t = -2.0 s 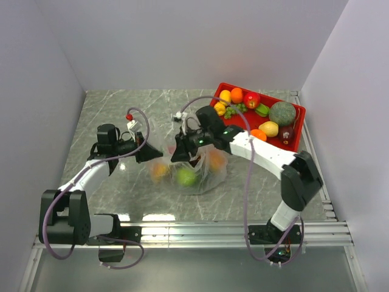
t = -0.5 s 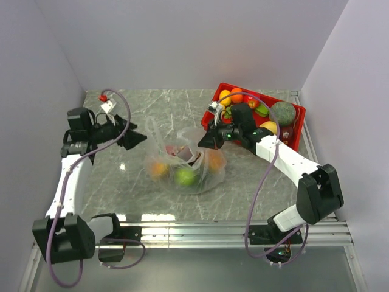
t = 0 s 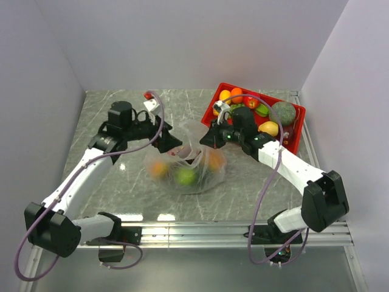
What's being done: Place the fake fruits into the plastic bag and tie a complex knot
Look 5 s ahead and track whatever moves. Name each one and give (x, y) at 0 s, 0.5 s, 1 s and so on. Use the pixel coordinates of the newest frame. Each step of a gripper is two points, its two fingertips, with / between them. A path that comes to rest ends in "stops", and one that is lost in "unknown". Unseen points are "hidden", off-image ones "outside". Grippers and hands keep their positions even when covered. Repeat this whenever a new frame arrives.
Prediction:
robot's left gripper: (171, 128)/(181, 142) (184, 129)/(198, 134) (198, 127)/(198, 127) (199, 130)/(199, 130) (198, 129)/(198, 129) (173, 111)/(179, 115) (132, 135)/(140, 147) (157, 149)/(157, 163) (164, 150)/(164, 150) (174, 153)/(174, 153) (182, 151)/(182, 151)
robot's right gripper: (200, 141)/(200, 141) (198, 144)/(198, 144) (195, 150)/(196, 149) (193, 145)/(203, 139) (185, 149)/(190, 147) (187, 153)/(187, 153) (185, 153)/(185, 153) (184, 156)/(184, 156) (185, 155)/(185, 155) (187, 154)/(187, 154) (187, 161)/(193, 156)

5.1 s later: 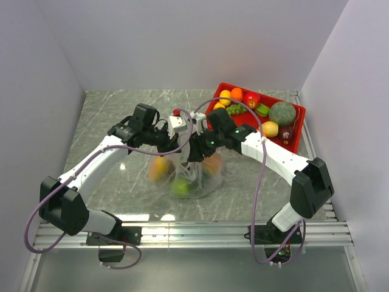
robot's left gripper: (181, 151)/(181, 151) (184, 146)/(184, 146) (185, 145)/(185, 145) (187, 147)/(187, 147) (186, 148)/(186, 148) (184, 143)/(187, 150) (150, 105)/(164, 117) (157, 127)/(166, 134) (164, 131)/(164, 131) (193, 169)/(193, 169) (188, 161)/(188, 161)
robot's right gripper: (189, 160)/(196, 154) (192, 155)/(193, 154) (187, 158)/(191, 153) (185, 158)/(189, 154) (186, 153)/(189, 150) (188, 151)/(188, 151) (189, 151)/(189, 151) (189, 151)/(189, 151) (189, 149)/(189, 149) stops

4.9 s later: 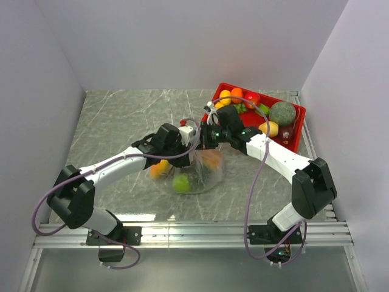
clear plastic bag of fake fruits: (187, 167) (185, 161) (191, 164) (192, 163) (190, 165) (185, 168) (181, 171) (174, 174) stops
robot's left gripper: (189, 163)/(189, 163) (183, 150)/(183, 150) (188, 155)/(188, 155) (189, 157)/(189, 157) (192, 161)/(192, 161) (190, 160)/(190, 160) (188, 155)/(188, 155) (184, 159)/(184, 159) (191, 156)/(191, 156) (191, 154)/(191, 154) (192, 158)/(192, 158)
robot's right gripper: (191, 148)/(191, 148) (180, 153)/(180, 153) (190, 157)/(196, 155) (206, 148)/(206, 148) (187, 163)/(194, 162) (176, 159)/(183, 159) (174, 154)/(180, 155) (172, 157)/(177, 158) (171, 156)/(176, 156) (170, 154)/(174, 155) (177, 156)/(186, 154)

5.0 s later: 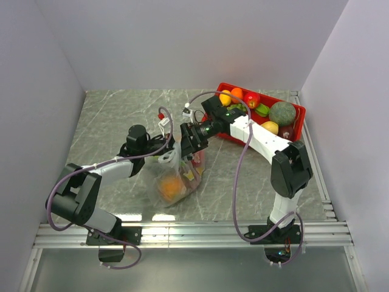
robot's left gripper: (192, 158)/(192, 158) (192, 160)/(192, 160) (192, 161)/(192, 161) (195, 161)/(195, 161) (194, 158)/(194, 158) (195, 159)/(195, 159) (195, 161)/(195, 161) (196, 163)/(196, 163) stops
robot's right gripper: (178, 156)/(187, 154) (188, 154)/(196, 152) (192, 156)/(195, 155) (178, 155)/(183, 155) (175, 151)/(180, 150) (180, 150)/(190, 146) (195, 158)/(198, 157) (187, 150)/(188, 150) (189, 151)/(195, 150) (192, 159)/(198, 157) (177, 160)/(184, 160)

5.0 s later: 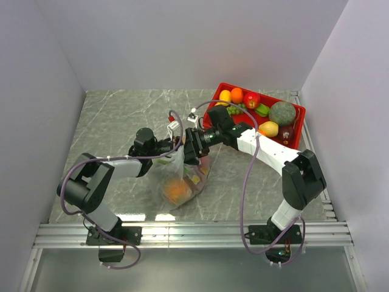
robot's left gripper: (199, 163)/(199, 163) (199, 165)/(199, 165) (199, 166)/(199, 166) (200, 166)/(200, 166) (199, 166)/(199, 167) (199, 167)/(199, 167) (199, 167)/(199, 167) (199, 166)/(199, 166) (199, 166)/(199, 167) (185, 157)/(187, 160) (165, 156)/(168, 165)
robot's right gripper: (178, 160)/(184, 160) (194, 159)/(202, 157) (204, 161)/(207, 161) (197, 159)/(201, 160) (194, 159)/(196, 159) (203, 164)/(206, 164) (198, 162)/(201, 161) (193, 160)/(196, 158) (195, 161)/(195, 161) (197, 160)/(197, 160) (197, 158)/(197, 158)

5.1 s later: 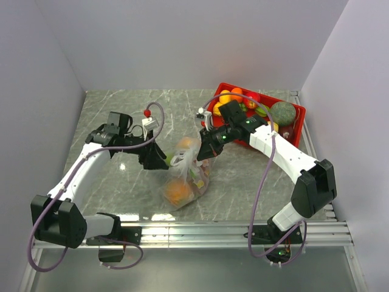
clear plastic bag of fake fruits: (182, 173) (182, 173) (182, 171) (184, 169) (184, 169) (183, 169) (182, 169) (182, 169) (182, 168) (182, 165) (182, 162)
robot's left gripper: (166, 158)/(169, 167) (178, 159)/(178, 159) (161, 148)/(161, 148) (149, 150)/(149, 150) (141, 151)/(142, 151) (134, 145)/(146, 152) (135, 147)/(144, 153) (141, 145)/(149, 151) (146, 155)/(149, 157) (139, 151)/(139, 151) (112, 147)/(112, 147)
robot's right gripper: (198, 159)/(198, 159) (199, 160)/(199, 160) (206, 159)/(206, 159) (217, 162)/(217, 162) (219, 161)/(220, 160) (209, 168)/(217, 155) (208, 169)/(211, 163) (210, 165)/(210, 165) (210, 162)/(210, 162) (210, 158)/(210, 158) (231, 160)/(231, 160)

